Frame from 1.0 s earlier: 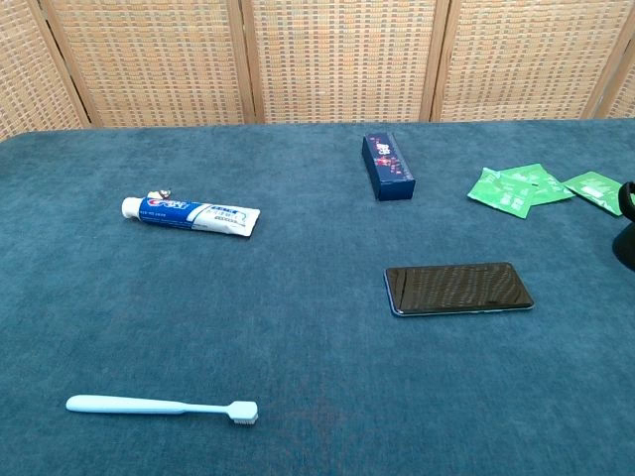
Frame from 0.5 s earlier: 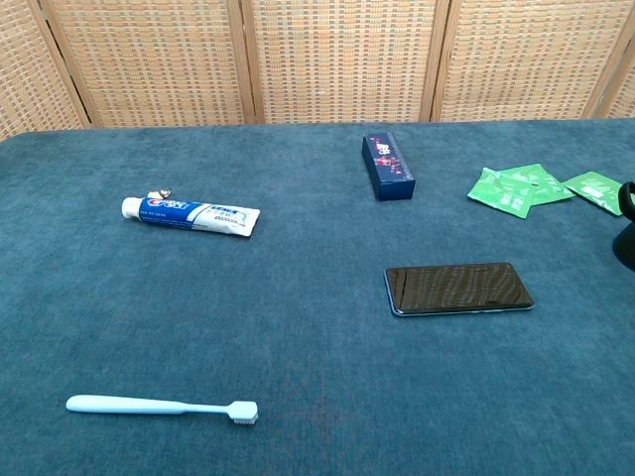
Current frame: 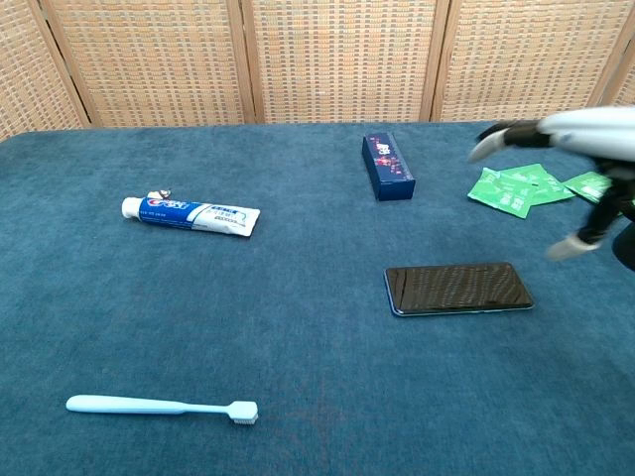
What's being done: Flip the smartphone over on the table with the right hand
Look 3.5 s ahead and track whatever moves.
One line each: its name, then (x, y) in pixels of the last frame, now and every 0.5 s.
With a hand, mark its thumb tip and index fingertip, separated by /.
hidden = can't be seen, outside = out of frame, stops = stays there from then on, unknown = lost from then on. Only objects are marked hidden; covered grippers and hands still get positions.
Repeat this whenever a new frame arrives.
light blue smartphone: (458, 289) (458, 289) (459, 289) (458, 291) (428, 286) (368, 272) (368, 267) (417, 290)
right hand: (550, 254)/(471, 159) (440, 303)/(394, 239) (428, 319)/(387, 258) (424, 325)/(388, 269) (395, 316)/(363, 256) (345, 283)/(323, 215) (380, 250)/(371, 185) (512, 224)/(492, 170)

